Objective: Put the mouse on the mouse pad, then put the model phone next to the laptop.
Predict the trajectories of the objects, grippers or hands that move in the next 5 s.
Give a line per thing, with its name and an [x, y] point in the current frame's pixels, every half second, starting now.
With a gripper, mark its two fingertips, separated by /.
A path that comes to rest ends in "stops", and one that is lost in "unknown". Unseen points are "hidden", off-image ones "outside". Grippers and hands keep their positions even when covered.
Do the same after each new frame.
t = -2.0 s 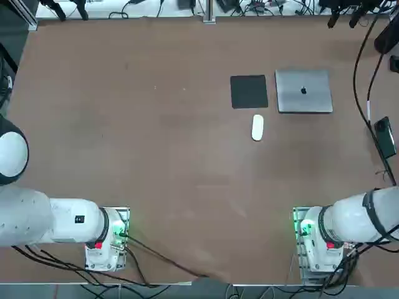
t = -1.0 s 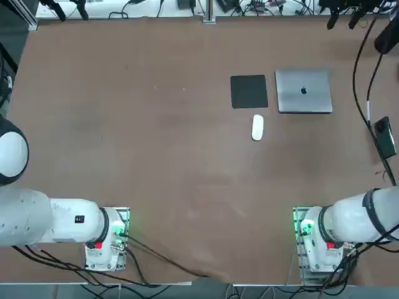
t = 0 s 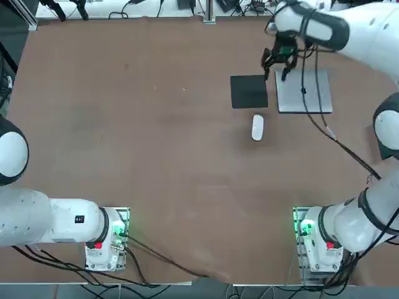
white computer mouse: [257, 128] [257, 128] [257, 128] [257, 128] [257, 128] [257, 128] [257, 126] [255, 112] [252, 93] [251, 86] [252, 87]
right gripper: [266, 80]/[283, 80] [260, 98]/[276, 100] [254, 116]/[269, 120] [254, 121]/[269, 125] [251, 123]/[266, 128] [251, 126]/[264, 129] [251, 125]/[263, 127] [249, 111]/[261, 113] [246, 91]/[258, 92] [245, 85]/[257, 85] [251, 80]/[264, 80]

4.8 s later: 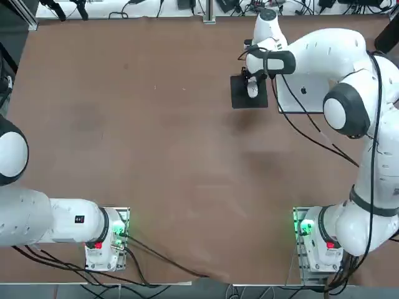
dark green model phone: hidden hidden [385, 138] [385, 138] [385, 138] [385, 138] [385, 138] [385, 138] [386, 136] [383, 128] [368, 102]
right gripper: [246, 87]/[258, 86] [256, 72]/[271, 74] [267, 58]/[283, 61] [313, 60]/[330, 65] [353, 81]/[371, 86] [377, 115]/[393, 120] [378, 129]/[394, 135] [379, 135]/[393, 138] [379, 134]/[394, 135] [376, 127]/[391, 126] [361, 101]/[376, 99]

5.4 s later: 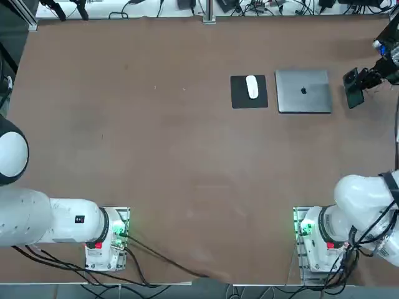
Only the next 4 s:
dark green model phone: [353, 88] [346, 91] [345, 88] [342, 88] [342, 90] stops
right gripper: [346, 89]/[361, 87] [341, 93]/[354, 88] [340, 90]/[352, 85] [337, 90]/[350, 85] [337, 92]/[348, 83] [357, 79]/[370, 77] [357, 63]/[371, 65] [328, 50]/[344, 50] [314, 44]/[331, 42]

